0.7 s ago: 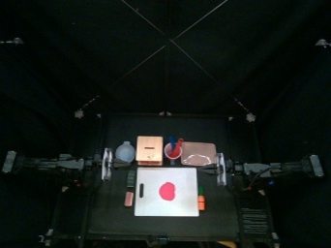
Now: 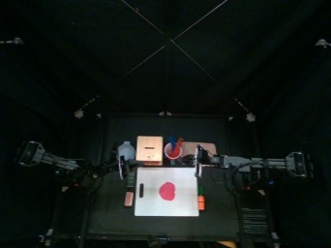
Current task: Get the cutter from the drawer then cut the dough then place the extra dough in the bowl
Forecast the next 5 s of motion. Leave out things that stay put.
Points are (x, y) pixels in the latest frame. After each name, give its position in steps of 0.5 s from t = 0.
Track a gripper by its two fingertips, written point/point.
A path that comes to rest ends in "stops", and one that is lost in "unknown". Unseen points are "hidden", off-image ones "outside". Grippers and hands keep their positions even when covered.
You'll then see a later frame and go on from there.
left gripper: (143, 163)/(143, 164) (145, 167)/(146, 168) (146, 169)/(147, 170) (146, 167)/(147, 168) (146, 167)/(147, 168) (146, 166)/(149, 168) (146, 165)/(150, 167) (146, 165)/(151, 167) stops
right gripper: (181, 160)/(181, 162) (164, 154)/(164, 155) (151, 149)/(151, 151) (148, 149)/(147, 151) stops

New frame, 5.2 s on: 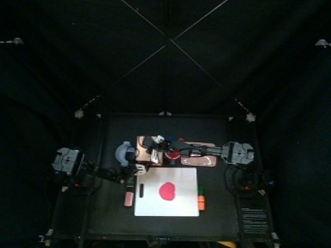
wooden drawer with red front: (149, 155) (149, 155) (149, 156) (149, 158) (149, 161) (149, 164) (148, 166) (148, 167) stops
left gripper: (148, 164)/(151, 165) (149, 164)/(151, 165) (149, 165)/(151, 166) (149, 168)/(151, 169) (149, 172)/(152, 173) (149, 175)/(152, 176) (149, 177)/(151, 178) (149, 178)/(151, 179) (149, 179)/(151, 180) stops

